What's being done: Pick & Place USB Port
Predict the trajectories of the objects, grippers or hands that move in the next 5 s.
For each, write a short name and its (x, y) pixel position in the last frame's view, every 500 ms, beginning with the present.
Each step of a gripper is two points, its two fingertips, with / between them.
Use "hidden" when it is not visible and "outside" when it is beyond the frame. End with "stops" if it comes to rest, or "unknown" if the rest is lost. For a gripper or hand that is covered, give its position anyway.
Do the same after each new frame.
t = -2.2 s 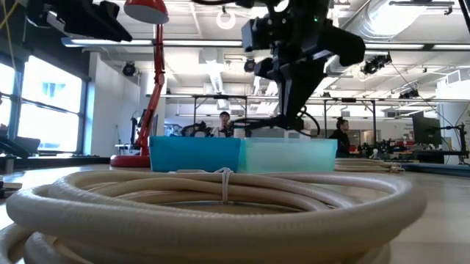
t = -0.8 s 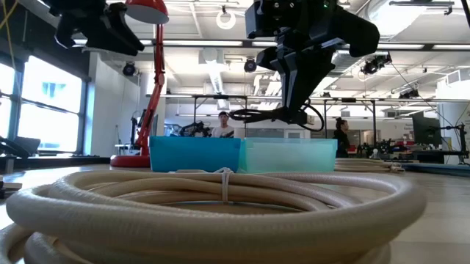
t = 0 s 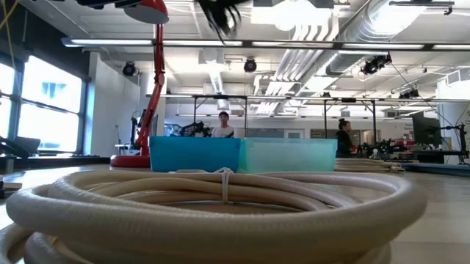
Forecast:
black coiled USB cable: (220, 9) (208, 5) (195, 1) (194, 1) (195, 1) (195, 2) (196, 5) (191, 25) (188, 38) (193, 59) (199, 89)
robot's left gripper: outside outside outside outside outside outside outside (194, 25)/(192, 25) (194, 36)/(193, 36) (196, 56)/(195, 56) (209, 98)/(208, 98)
robot's right gripper: (213, 7)/(213, 7) outside outside outside outside outside outside (235, 21)/(241, 11) (286, 57)/(289, 47) (303, 70)/(303, 60) (304, 77)/(305, 67)

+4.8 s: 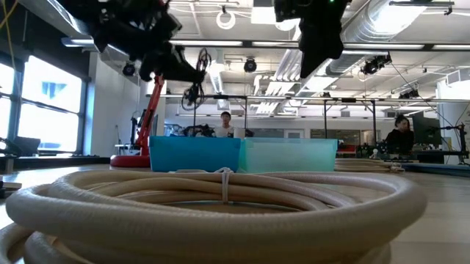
black coiled USB cable: (197, 78) (202, 105) (199, 124) (197, 136) hidden hidden hidden hidden hidden hidden hidden
robot's left gripper: (204, 81)/(203, 81) (208, 106)/(208, 107) (201, 132)/(201, 133) (200, 142)/(198, 144) (199, 133)/(195, 136) (190, 86)/(182, 83) (148, 55)/(133, 46) (126, 76)/(108, 66) (139, 77)/(125, 67) (139, 80)/(126, 71) (133, 99)/(118, 91)
robot's right gripper: (304, 75)/(304, 65) (305, 78)/(305, 68) (306, 79)/(307, 69) (305, 78)/(306, 68) (320, 74)/(317, 62) (352, 43)/(353, 39) (415, 5)/(414, 19) outside/(459, 63) outside outside outside

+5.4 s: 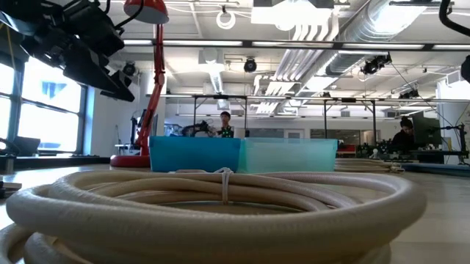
white coiled cable: hidden hidden hidden hidden hidden hidden hidden (457, 153) (432, 102) (402, 82) (312, 49)
robot's left gripper: (132, 98)/(117, 89) (132, 98)/(116, 89) (132, 98)/(116, 89) (132, 98)/(116, 89) (132, 98)/(116, 89) (132, 100)/(118, 92) (133, 100)/(118, 92) (155, 75)/(143, 71) (159, 64)/(147, 60) (164, 40)/(148, 31) (172, 15)/outside
robot's right gripper: outside outside outside outside outside outside outside outside (398, 103)/(398, 102) (354, 83)/(354, 83) (298, 51)/(298, 51)

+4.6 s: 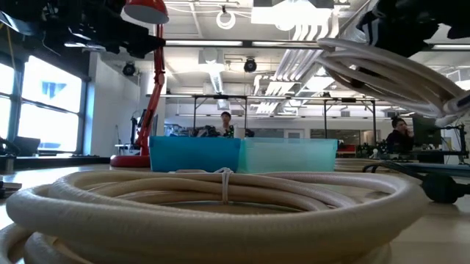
white coiled cable: (397, 78) (291, 41) (251, 12) (249, 14) (247, 17) (245, 21) (240, 30) (237, 34) (234, 40) (233, 38) (237, 31)
robot's left gripper: (165, 41)/(148, 31) (176, 8)/outside (199, 8)/outside outside outside outside outside (229, 8)/outside (226, 18)/(225, 12) (225, 22)/(225, 21) (224, 16)/(223, 16)
robot's right gripper: (351, 85)/(351, 84) (281, 32)/(281, 32) outside outside outside (241, 0)/outside (235, 10)/(235, 10) (233, 16)/(233, 15) (230, 17)/(230, 16) (236, 9)/outside outside

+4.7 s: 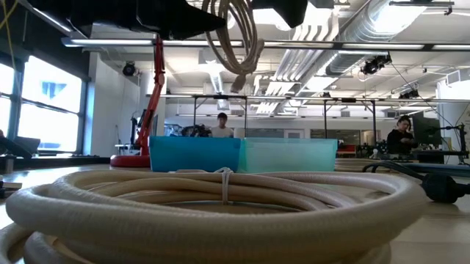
white coiled cable: (233, 35) (240, 27) (247, 20) (247, 23) (275, 21) (284, 18) (270, 92) (274, 134) (279, 155) stops
robot's left gripper: (224, 21)/(224, 20) (224, 5)/(223, 5) outside (226, 3)/outside (203, 75)/(203, 83) (199, 81)/(198, 89) (198, 90)/(193, 96) (195, 94)/(189, 100) (196, 94)/(190, 99) (184, 106)/(173, 111) (180, 107)/(167, 109)
robot's right gripper: (251, 4)/outside outside (243, 5)/outside (250, 6)/(251, 4) outside (284, 15)/(285, 15) (273, 101)/(273, 101) (277, 131)/(280, 130) (276, 122)/(283, 120) (292, 72)/(295, 92) (400, 65)/(401, 91)

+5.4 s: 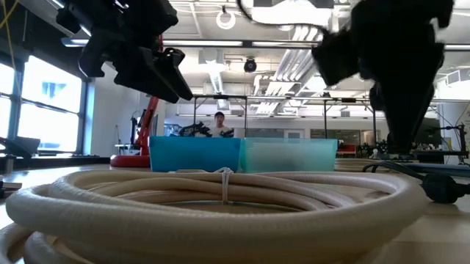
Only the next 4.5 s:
black splitter cable: (433, 184) (433, 179) (412, 161) (348, 87) (289, 9) (264, 6) (252, 7) (249, 9) (246, 15) (243, 26)
robot's left gripper: (190, 97)/(176, 99) (194, 95)/(182, 102) (201, 87)/(191, 94) (219, 39)/(205, 43) outside outside outside outside outside outside
robot's right gripper: (397, 142)/(398, 152) (404, 199)/(404, 198) (398, 196)/(398, 195) (302, 71)/(302, 71) outside outside outside outside outside (239, 4)/(238, 7)

